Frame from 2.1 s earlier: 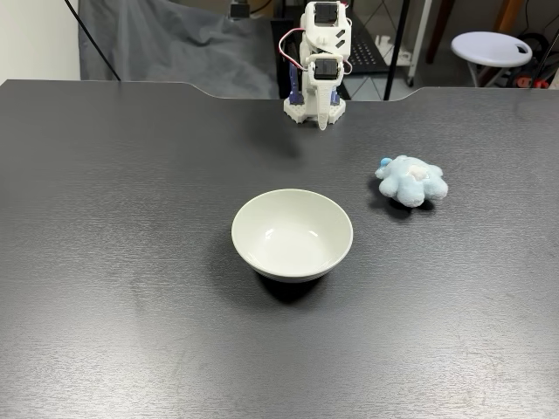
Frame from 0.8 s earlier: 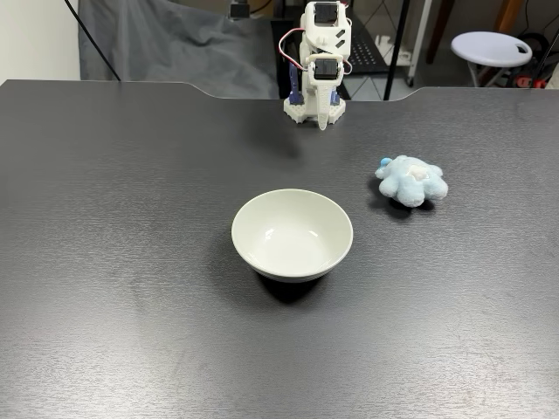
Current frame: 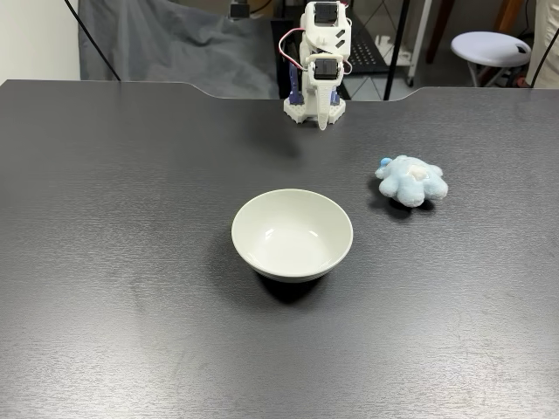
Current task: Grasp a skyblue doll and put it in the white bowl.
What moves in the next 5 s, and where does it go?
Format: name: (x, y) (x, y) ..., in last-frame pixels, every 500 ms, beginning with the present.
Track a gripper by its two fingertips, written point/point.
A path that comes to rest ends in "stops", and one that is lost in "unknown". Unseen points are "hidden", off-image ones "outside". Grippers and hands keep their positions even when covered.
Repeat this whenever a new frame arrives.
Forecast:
gripper: (322, 131)/(322, 130) (322, 131)/(322, 130) (315, 147)/(315, 147) (316, 152)/(316, 152) (320, 117)/(320, 117) (361, 107)/(363, 107) (381, 119)/(409, 122) (381, 119)/(419, 122) (382, 140)/(425, 148) (405, 157)/(462, 157) (393, 167)/(445, 173)

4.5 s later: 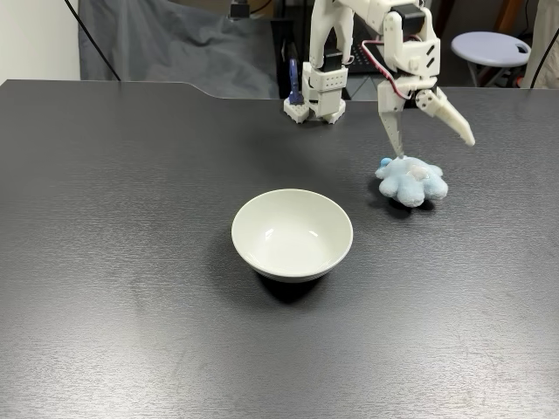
sky-blue plush doll: (411, 181) (411, 181) (411, 181) (410, 180) (416, 183) (416, 180) (420, 157) (359, 124) (273, 137) (286, 174) (288, 191)
gripper: (405, 157)/(462, 157) (393, 167)/(445, 173) (388, 172)/(438, 181) (391, 183)/(442, 191) (393, 188)/(444, 195) (397, 191)/(414, 193) (433, 158)/(449, 156) (327, 135)/(333, 133) (265, 147)/(262, 144) (287, 185)/(287, 182) (300, 190)/(301, 188)

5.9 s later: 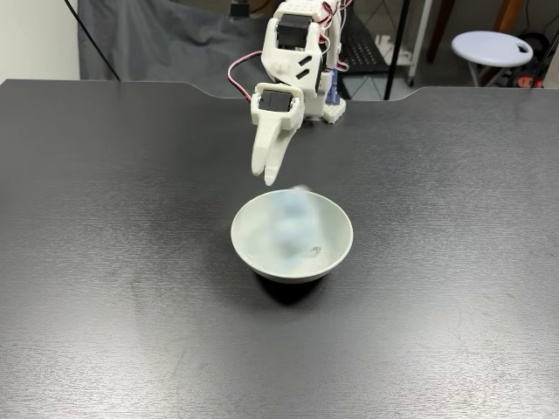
sky-blue plush doll: (293, 223) (299, 228) (305, 233) stops
gripper: (268, 186)/(260, 180) (270, 183)/(262, 176) outside outside (327, 83)/(327, 83) (322, 125)/(322, 125) (321, 131)/(321, 131) stops

